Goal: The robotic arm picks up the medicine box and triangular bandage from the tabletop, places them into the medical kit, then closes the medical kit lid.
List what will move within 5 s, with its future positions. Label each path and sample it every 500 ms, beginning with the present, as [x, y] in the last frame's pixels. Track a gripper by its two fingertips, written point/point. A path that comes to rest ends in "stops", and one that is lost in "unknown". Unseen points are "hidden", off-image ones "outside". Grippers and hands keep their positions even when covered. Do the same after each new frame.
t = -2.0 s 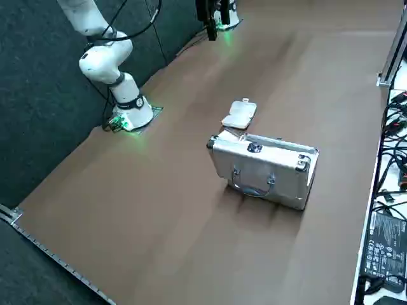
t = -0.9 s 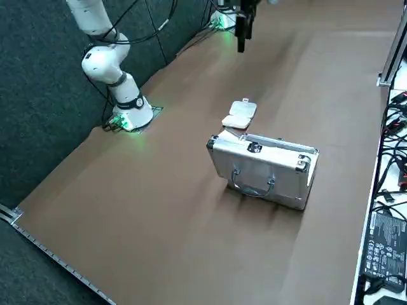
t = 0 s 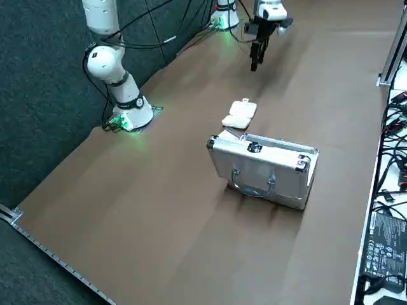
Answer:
white hinged medicine box: [240, 114] [240, 114] [240, 114] [240, 114] [245, 111] [252, 108] [258, 105] [255, 119] [251, 133] [248, 145] hidden
gripper: [254, 72]/[261, 65] [249, 90]/[255, 85] [245, 101]/[251, 97] [246, 103]/[248, 101] [252, 94]/[252, 94] [261, 75]/[261, 75] [262, 82]/[262, 82] [253, 105]/[253, 105] [253, 122]/[253, 122] [253, 127]/[254, 127] [257, 136]/[257, 136]

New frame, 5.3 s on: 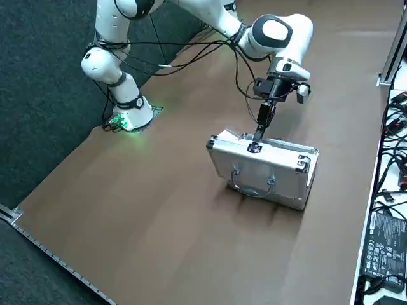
gripper: [257, 140]/[258, 140] [256, 142]/[258, 143] [255, 141]/[260, 143] [247, 141]/[256, 138] [247, 137]/[257, 133] [251, 130]/[261, 124] [257, 109]/[267, 100] [253, 106]/[262, 99] [249, 120]/[257, 114] [242, 126]/[250, 121] [239, 132]/[245, 128]

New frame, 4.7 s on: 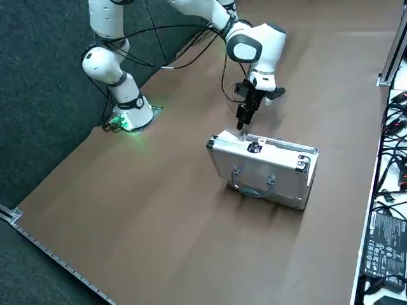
white bandage in clear packet: [228, 138] [228, 138] [228, 138] [227, 138] [227, 138] [231, 134] [239, 130] [254, 130] [268, 130] [278, 133] [278, 139]
gripper: [241, 128]/[248, 124] [239, 133]/[244, 130] [238, 136]/[242, 133] [239, 136]/[241, 134] [238, 136]/[239, 136] [240, 130]/[240, 130] [248, 112]/[249, 112] [262, 93]/[262, 93] [268, 102]/[269, 102] [283, 119]/[284, 118] [289, 123]/[290, 123]

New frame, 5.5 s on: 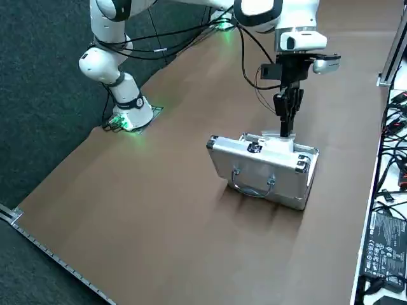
gripper: [286, 133]/[286, 133] [280, 147]/[280, 147] [283, 148]/[284, 148] [285, 147]/[285, 147] [282, 155]/[282, 155] [285, 153]/[285, 152] [289, 148]/[290, 147] [288, 148]/[294, 144] [281, 140]/[293, 133] [271, 128]/[281, 118] [257, 126]/[263, 120]

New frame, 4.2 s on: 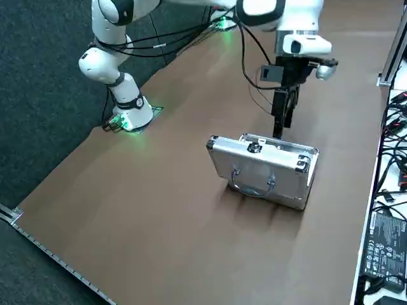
silver medical kit lid: [258, 168] [258, 168] [258, 168] [259, 167] [261, 164] [266, 160] [273, 156] stops
gripper: [277, 136]/[287, 127] [265, 121]/[274, 113] [247, 138]/[250, 135] [234, 156]/[235, 156] [240, 162]/[240, 161] [258, 147]/[258, 146] [273, 128]/[273, 128] [272, 109]/[273, 107] [264, 83]/[269, 73] [260, 49]/[267, 33] [245, 29]/[254, 14]

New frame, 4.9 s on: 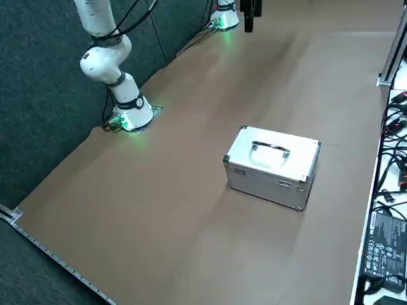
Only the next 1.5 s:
gripper: [248, 31]/[257, 16] [230, 26]/[241, 12] [212, 35]/[225, 21] [205, 37]/[219, 24]

